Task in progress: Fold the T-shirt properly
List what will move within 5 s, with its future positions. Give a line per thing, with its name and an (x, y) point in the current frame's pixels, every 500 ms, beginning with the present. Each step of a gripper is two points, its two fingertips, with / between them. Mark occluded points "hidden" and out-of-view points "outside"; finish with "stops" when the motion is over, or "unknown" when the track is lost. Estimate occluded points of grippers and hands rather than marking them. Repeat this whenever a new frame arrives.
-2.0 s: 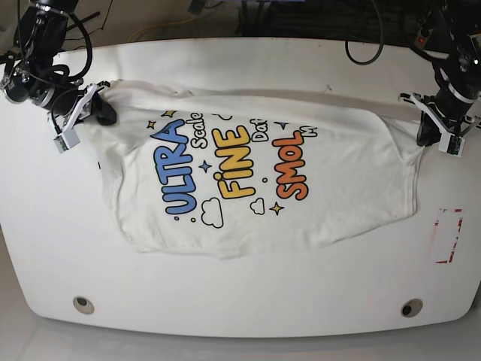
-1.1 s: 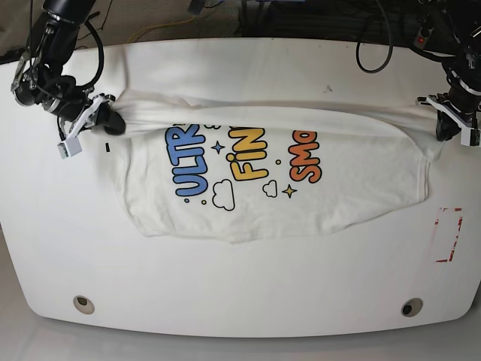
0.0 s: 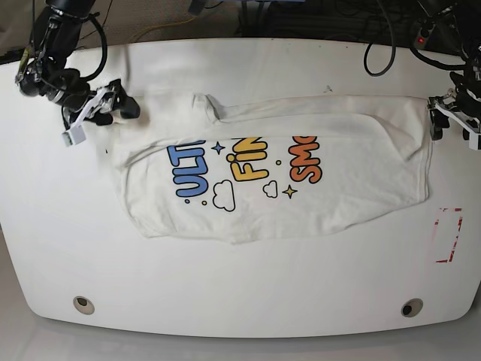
white printed T-shirt: (265, 165) (265, 165) (265, 165) (266, 168) (265, 170) (263, 171) (263, 171) (263, 171) (263, 168) (259, 124) (263, 123)
robot's left gripper: (465, 144)/(438, 144) (459, 140)/(432, 140) (459, 137)/(431, 136) (458, 136)/(431, 135) (458, 134)/(431, 134) (458, 134)/(431, 133) (434, 138)/(405, 134) (426, 123)/(397, 117) (410, 118)/(406, 117) (424, 95)/(420, 94) (447, 110)/(422, 103)
robot's right gripper: (131, 123)/(108, 128) (151, 106)/(127, 109) (140, 109)/(139, 109) (125, 148)/(125, 148) (129, 183)/(128, 183) (124, 178)/(103, 180) (102, 158)/(73, 164) (111, 151)/(85, 153) (106, 144)/(104, 145) (98, 91)/(95, 92) (106, 104)/(79, 108)

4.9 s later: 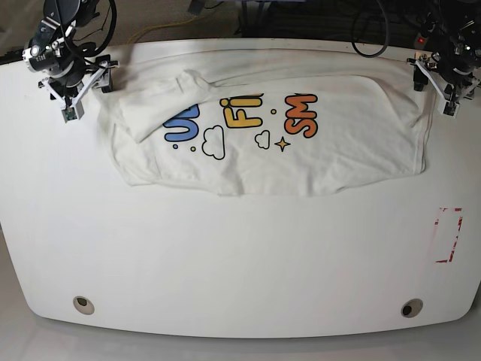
white printed T-shirt: (263, 120) (263, 132) (263, 132) (263, 132) (263, 132) (263, 132) (263, 132) (264, 134) (266, 139) (263, 141) (259, 126)
robot's left gripper: (444, 101)/(421, 94) (454, 134)/(429, 126) (438, 133)/(412, 124) (428, 119)/(403, 111) (436, 123)/(410, 116) (468, 150)/(436, 156) (434, 167)/(403, 171) (406, 177)/(404, 177) (415, 197)/(413, 197) (420, 191)/(418, 191) (428, 157)/(426, 157)
robot's right gripper: (107, 88)/(84, 91) (93, 151)/(67, 155) (119, 191)/(94, 196) (137, 216)/(116, 219) (145, 211)/(128, 212) (145, 210)/(143, 210) (145, 210)/(143, 210) (146, 206)/(144, 206) (134, 216)/(132, 217) (112, 208)/(110, 209) (104, 167)/(103, 168)

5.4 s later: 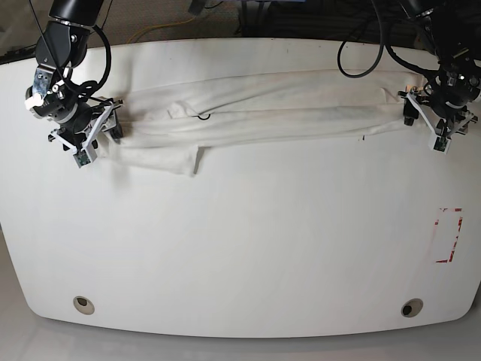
robot's left gripper: (436, 137)/(410, 129) (445, 153)/(417, 144) (414, 130)/(389, 116) (412, 126)/(387, 113) (412, 126)/(387, 113) (411, 124)/(386, 112) (411, 134)/(387, 122) (415, 154)/(389, 145) (448, 127)/(419, 126) (430, 117)/(403, 116) (415, 115)/(410, 115)
robot's right gripper: (117, 139)/(97, 146) (113, 170)/(87, 177) (139, 164)/(116, 168) (160, 166)/(155, 167) (142, 167)/(141, 168) (134, 130)/(133, 131) (108, 136)/(80, 143) (167, 106)/(142, 114) (168, 113)/(144, 121) stops

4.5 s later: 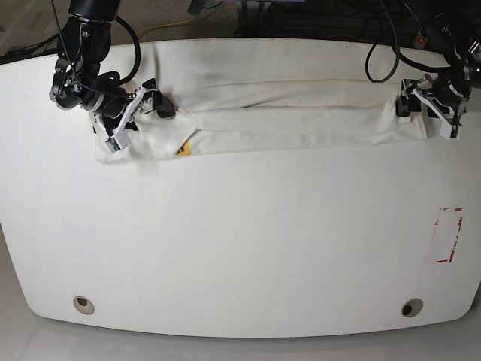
white printed T-shirt: (259, 118) (259, 118) (247, 121) (229, 124) (224, 126) stops
robot's left gripper: (430, 117)/(403, 116) (415, 115)/(410, 115) (365, 139)/(360, 136) (286, 148)/(282, 144) (265, 143)/(253, 127) (284, 168)/(262, 144) (341, 151)/(317, 131) (369, 153)/(350, 142) (412, 149)/(403, 145) (410, 137)/(401, 134) (401, 144)/(393, 140)
robot's right gripper: (169, 114)/(145, 121) (169, 114)/(145, 122) (169, 114)/(145, 122) (170, 115)/(146, 122) (176, 119)/(152, 126) (171, 122)/(145, 131) (111, 148)/(86, 149) (201, 137)/(177, 153) (287, 144)/(264, 167) (289, 120)/(271, 145) (242, 119)/(223, 146)

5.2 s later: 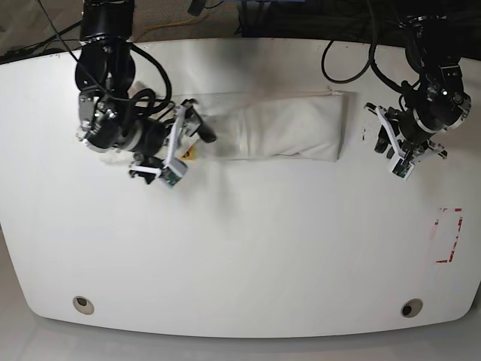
white printed T-shirt: (222, 126) (222, 126) (219, 128) (225, 126) (230, 126) (229, 127) (228, 132) (225, 142) (237, 141) (244, 142) (241, 143)
robot's left gripper: (385, 162)/(376, 157) (337, 155)/(329, 148) (330, 142)/(324, 138) (341, 142)/(335, 138) (345, 142)/(338, 138) (345, 142)/(338, 138) (345, 142)/(338, 137) (301, 146)/(294, 141) (289, 154)/(282, 150) (288, 148)/(281, 144) (288, 148)/(281, 144)
robot's right gripper: (212, 142)/(187, 166) (118, 151)/(98, 150) (99, 149)/(85, 143) (127, 144)/(111, 140) (100, 146)/(84, 140) (131, 140)/(116, 135) (128, 142)/(126, 141) (132, 168)/(129, 169) (172, 169)/(170, 171) (222, 163)/(220, 165) (257, 152)/(254, 155)

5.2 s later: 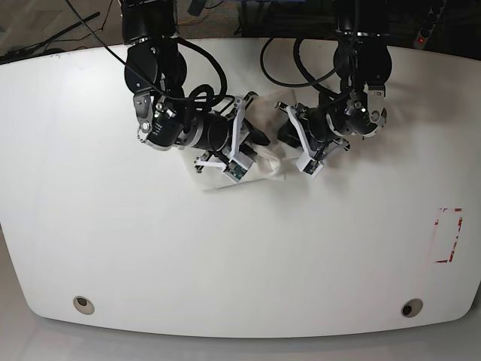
white printed T-shirt: (240, 143) (240, 144) (240, 144) (240, 144) (233, 144) (223, 146) stops
robot's left gripper: (288, 148)/(281, 145) (288, 149)/(281, 145) (291, 168)/(284, 164) (329, 145)/(322, 140) (291, 128)/(286, 122) (283, 132)/(278, 126) stops
robot's right gripper: (264, 146)/(262, 148) (279, 134)/(256, 158) (259, 133)/(234, 162) (248, 127)/(224, 157) (264, 111)/(245, 139) (262, 127)/(259, 131) (275, 114)/(272, 119) (276, 115)/(273, 120) (266, 120)/(245, 146) (256, 131)/(249, 139) (271, 121)/(270, 122)

